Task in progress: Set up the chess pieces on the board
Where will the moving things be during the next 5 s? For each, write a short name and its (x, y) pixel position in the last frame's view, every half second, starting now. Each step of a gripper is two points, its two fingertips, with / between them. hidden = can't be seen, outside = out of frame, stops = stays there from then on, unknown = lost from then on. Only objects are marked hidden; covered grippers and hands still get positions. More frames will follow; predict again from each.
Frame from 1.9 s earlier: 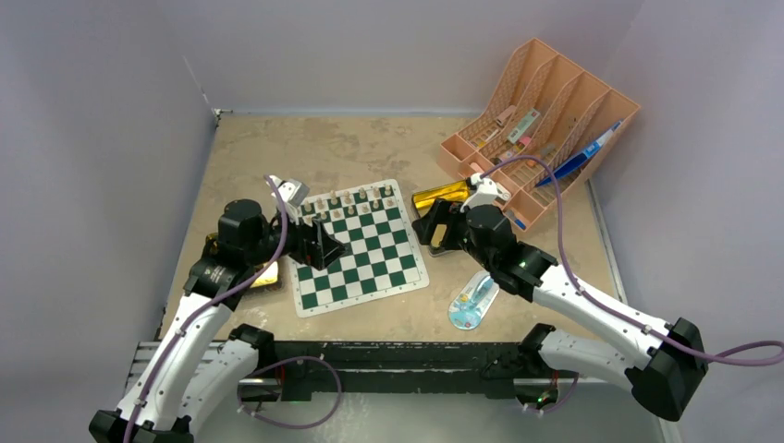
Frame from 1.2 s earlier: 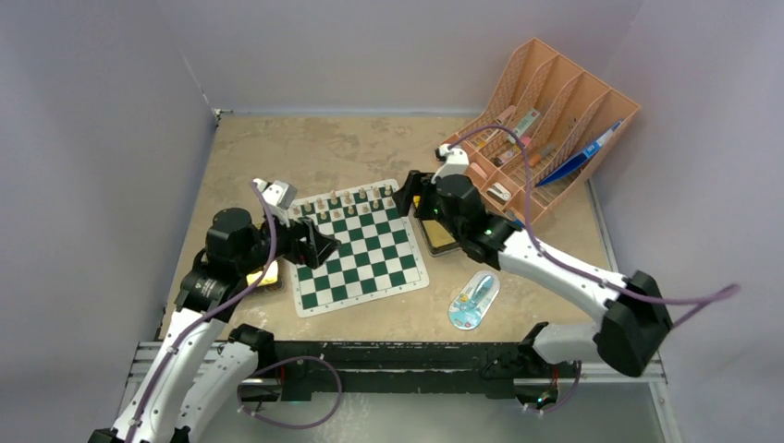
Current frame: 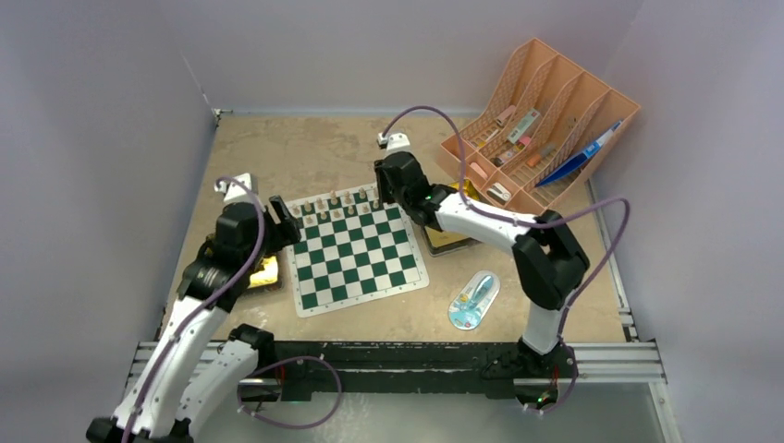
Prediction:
dark chess piece: hidden (249, 242) (249, 242) (249, 242) (251, 238) (273, 228) (308, 232) (348, 265) (359, 281) (377, 283) (380, 283)
robot's left gripper: (270, 230)/(297, 221) (240, 240)/(258, 226) (239, 233)/(247, 227) (243, 236)/(250, 230) (246, 236)/(249, 233) (247, 208)/(250, 206) (305, 221)/(308, 221) (347, 262)/(351, 263) (357, 277)/(361, 278) (372, 279)/(376, 280) (377, 281)/(381, 282)
robot's right gripper: (379, 185)/(388, 183) (375, 185)/(384, 182) (376, 182)/(384, 178) (378, 184)/(387, 181) (379, 186)/(387, 182) (382, 196)/(408, 185) (402, 215)/(433, 203) (418, 220)/(450, 209) (424, 219)/(456, 211) (428, 224)/(460, 215) (428, 226)/(461, 217)

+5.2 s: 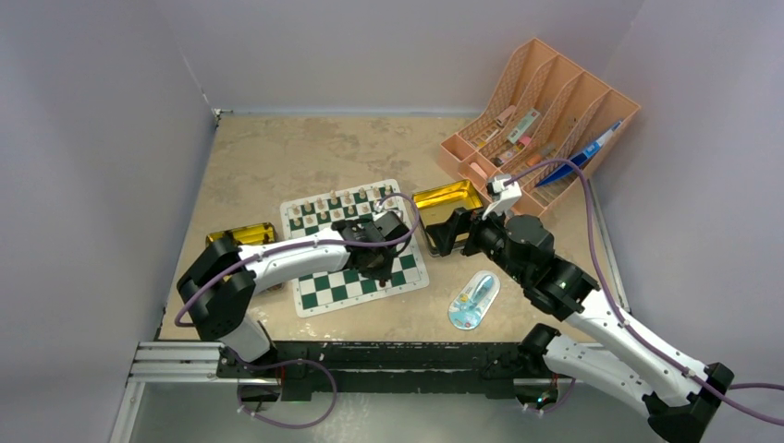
robot's left gripper: (382, 277)/(386, 278) (383, 276)/(386, 277) (382, 276)/(386, 277) (382, 276)/(386, 277) (379, 276)/(388, 278) (367, 255)/(388, 258) (295, 215)/(310, 209) (234, 235)/(240, 221) (218, 256)/(219, 244) stops
robot's right gripper: (428, 226)/(461, 217) (430, 226)/(462, 217) (430, 227)/(462, 218) (430, 228)/(462, 219) (430, 228)/(462, 219) (429, 227)/(462, 218) (426, 232)/(457, 221) (419, 233)/(449, 221) (415, 227)/(446, 215) stops

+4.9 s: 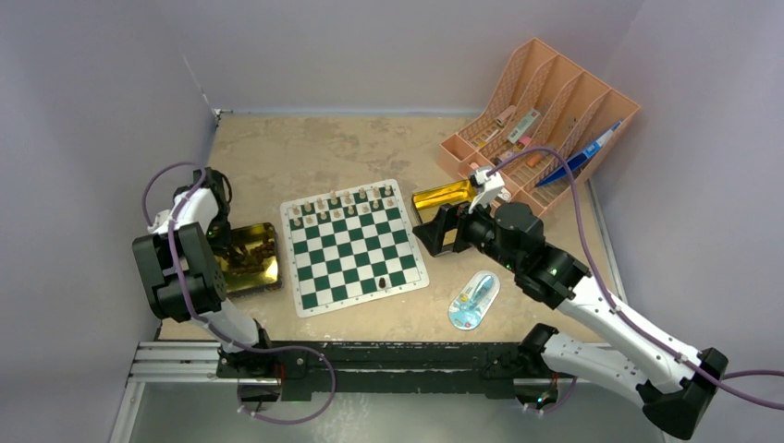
dark chess piece: (225, 255) (225, 255) (224, 250) (221, 240) (254, 226) (314, 218) (369, 240) (399, 263) (413, 271) stops
robot's left gripper: (218, 255)/(218, 247) (219, 253)/(219, 250) (218, 251)/(218, 247) (217, 239)/(218, 235) (249, 221)/(252, 218) (310, 208)/(313, 207) (368, 236)/(372, 236) (405, 264)/(409, 265) (413, 265)/(417, 267) stops
robot's right gripper: (415, 227)/(446, 215) (417, 228)/(448, 216) (418, 228)/(449, 216) (422, 228)/(452, 216) (425, 228)/(455, 217) (437, 229)/(467, 217) (449, 225)/(479, 215) (466, 222)/(496, 214) stops

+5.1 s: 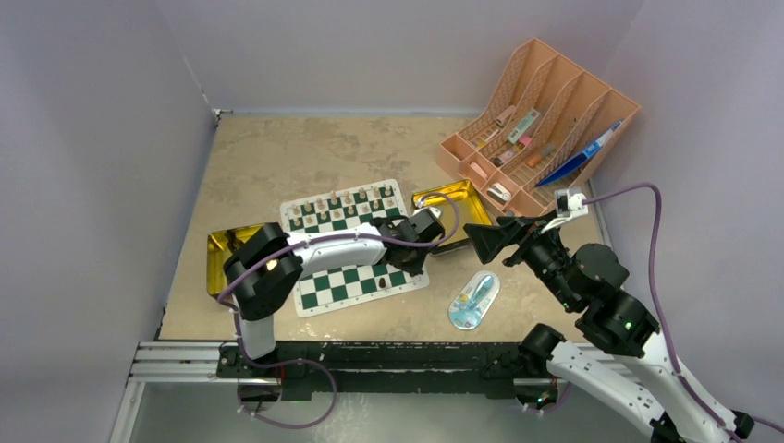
robot's left gripper: (413, 267)/(417, 269) (413, 269)/(419, 271) (410, 263)/(424, 269) (372, 216)/(393, 216) (276, 197)/(292, 187) (234, 245)/(241, 234) (235, 248)/(241, 238) (232, 237)/(238, 229) (234, 241)/(238, 236) (237, 243)/(239, 240) (229, 238)/(231, 235)
robot's right gripper: (465, 223)/(496, 216) (465, 223)/(496, 216) (465, 224)/(495, 216) (453, 231)/(481, 221) (429, 244)/(454, 232) (411, 252)/(433, 237) stops

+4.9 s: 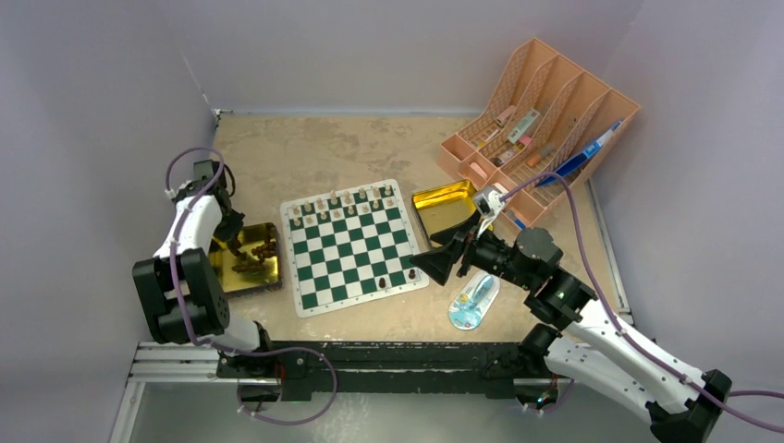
dark chess piece: (236, 244) (248, 230) (287, 228) (331, 257) (340, 290) stops
robot's left gripper: (231, 240)/(233, 237) (234, 219)/(237, 217) (285, 219)/(288, 218) (329, 253)/(333, 252) (336, 289)/(340, 289) (335, 286)/(339, 285) (336, 287)/(339, 286) (336, 287)/(339, 287) (335, 287)/(339, 286) (336, 285)/(341, 285) (329, 273)/(350, 271)
robot's right gripper: (411, 256)/(430, 236) (413, 253)/(433, 234) (420, 246)/(444, 229) (431, 243)/(456, 228) stops

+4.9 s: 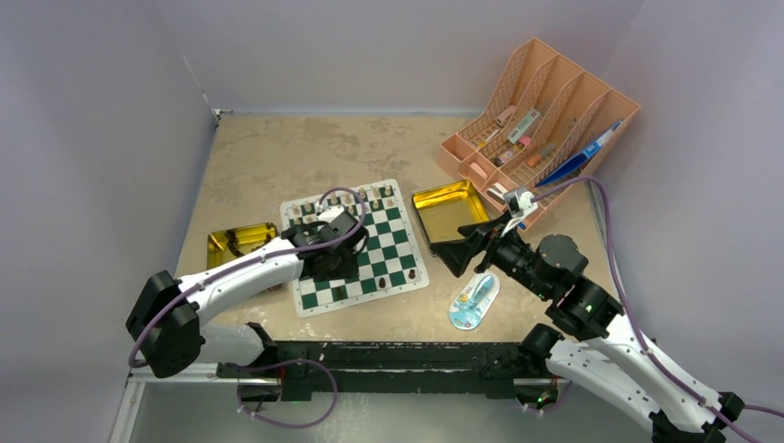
dark chess piece: (240, 256) hidden (240, 256) (240, 256) (240, 256) (240, 256) (238, 254) (254, 243) (305, 223) (359, 230) hidden
robot's left gripper: (331, 275)/(351, 273) (294, 246)/(314, 238) (263, 239)/(275, 229) (233, 239)/(240, 228) (235, 253)/(242, 243) (241, 262)/(244, 258) (236, 248)/(238, 246) (244, 230)/(247, 228) (300, 218)/(304, 217) (362, 246)/(364, 246) (363, 233)/(374, 233)
robot's right gripper: (431, 243)/(456, 228) (428, 248)/(451, 232) (420, 251)/(442, 234) (416, 253)/(438, 237) (413, 254)/(436, 236) (414, 253)/(437, 235) (414, 254)/(436, 237) (415, 256)/(438, 239) (420, 255)/(442, 237) (425, 254)/(448, 237) (430, 253)/(454, 238)

